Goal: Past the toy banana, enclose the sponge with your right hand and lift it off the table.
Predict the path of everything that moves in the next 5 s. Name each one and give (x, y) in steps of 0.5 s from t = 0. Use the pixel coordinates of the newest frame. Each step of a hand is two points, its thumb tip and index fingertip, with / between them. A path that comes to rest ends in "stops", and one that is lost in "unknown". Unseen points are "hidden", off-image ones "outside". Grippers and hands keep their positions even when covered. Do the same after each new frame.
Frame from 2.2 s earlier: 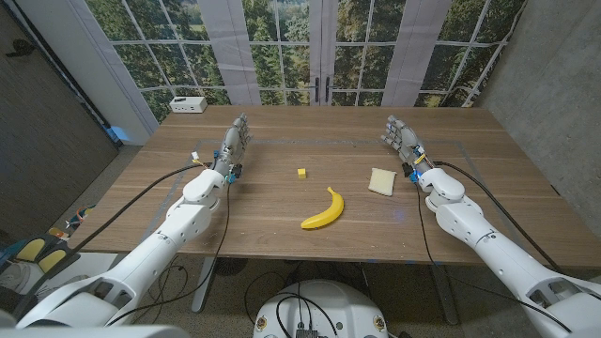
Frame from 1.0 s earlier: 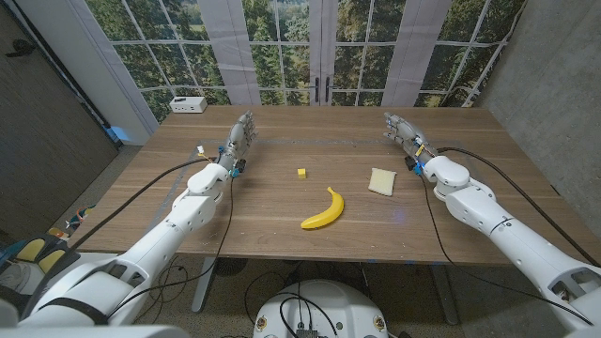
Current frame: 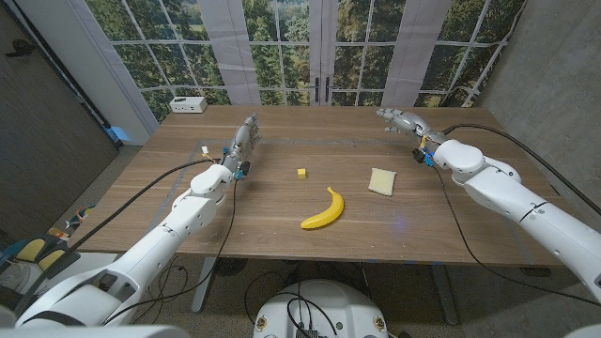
left robot hand: (252, 118)/(255, 114) (253, 121)/(256, 117) (254, 123)/(257, 119) (255, 126)/(259, 121) (257, 128)/(261, 122) (262, 128)/(266, 122) (265, 128)/(269, 122) (266, 129)/(270, 123) (265, 129)/(269, 123) (262, 129)/(267, 123) (259, 130)/(264, 124)
right robot hand: (383, 115)/(377, 111) (380, 112)/(374, 107) (378, 110)/(373, 105) (378, 111)/(374, 105) (379, 116)/(378, 108) (381, 124)/(383, 112) (383, 132)/(386, 118) (383, 142)/(385, 123) (383, 149)/(383, 129) (383, 155)/(382, 135) (380, 163)/(381, 142)

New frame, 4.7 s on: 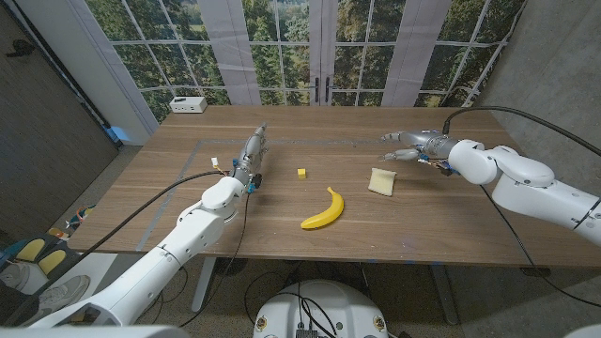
pale yellow sponge: (382, 181) (382, 181) (382, 181) (382, 181) (382, 181) (382, 181) (383, 181) (385, 179) (385, 178) (382, 167) (380, 156)
left robot hand: (260, 129)/(266, 123) (258, 130)/(263, 125) (257, 131)/(262, 126) (257, 131)/(262, 126) (257, 131)/(262, 126) (257, 131)/(262, 126) (255, 131)/(260, 127) (255, 131)/(260, 126) (254, 131)/(258, 126) (251, 131)/(256, 126) (248, 131)/(253, 126)
right robot hand: (382, 158)/(381, 138) (379, 166)/(381, 145) (376, 173)/(382, 151) (374, 178)/(382, 156) (372, 183)/(380, 162) (369, 186)/(378, 165) (369, 188)/(379, 166) (374, 187)/(380, 167) (377, 184)/(381, 166) (374, 173)/(378, 156) (371, 163)/(374, 145)

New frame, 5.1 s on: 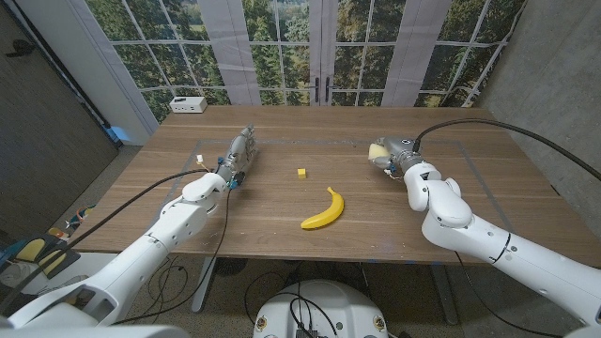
pale yellow sponge: (379, 154) (368, 145) (357, 142) (345, 140) (334, 140) (324, 142) (315, 144) (309, 148) (305, 152) (303, 157) (300, 161)
left robot hand: (247, 131)/(253, 126) (243, 131)/(249, 126) (240, 132)/(246, 126) (238, 132)/(243, 127) (235, 133)/(241, 127) (233, 134)/(238, 128) stops
right robot hand: (371, 161)/(374, 143) (360, 153)/(364, 134) (348, 150)/(353, 130) (336, 148)/(340, 128) (326, 149)/(329, 128) (316, 151)/(319, 129) (307, 153)/(309, 131) (300, 156)/(302, 136) (296, 161)/(298, 140) (293, 165)/(295, 145) (291, 168)/(294, 149)

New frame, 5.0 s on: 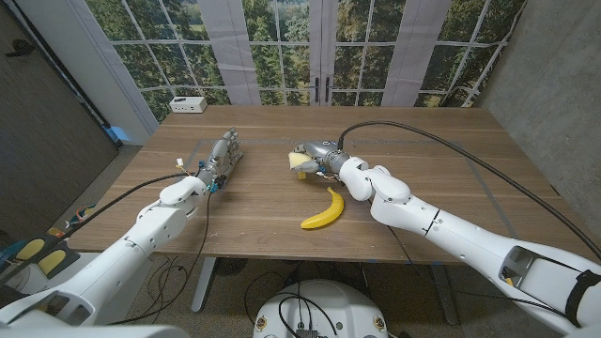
pale yellow sponge: (300, 161) (301, 164) (302, 168) (303, 168) (307, 167) (310, 168) (311, 166) (310, 161) (309, 157) (307, 149) (307, 143)
right robot hand: (291, 168)/(294, 149) (292, 172)/(296, 152) (294, 176)/(298, 156) (295, 175)/(298, 156) (300, 175)/(302, 156) (307, 175)/(306, 156) (311, 173)/(308, 155) (310, 169)/(306, 152) (309, 164)/(304, 148) (307, 157)/(301, 141) (305, 150)/(300, 134)

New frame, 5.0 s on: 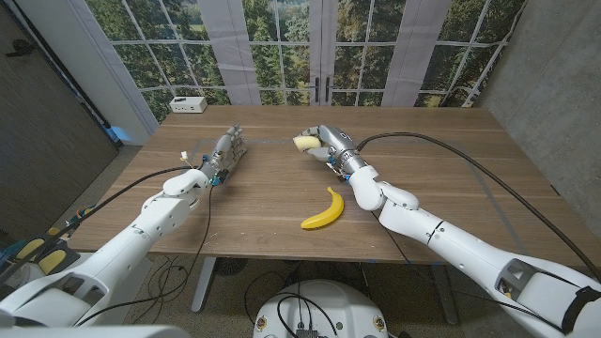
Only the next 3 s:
pale yellow sponge: (307, 143) (313, 134) (321, 128) (331, 125) (341, 123) (348, 121) (356, 119)
right robot hand: (305, 150)/(300, 134) (310, 143)/(307, 125) (316, 137)/(317, 119) (324, 133)/(329, 117) (333, 130)/(341, 116) (340, 128)/(349, 115) (347, 126)/(358, 115)

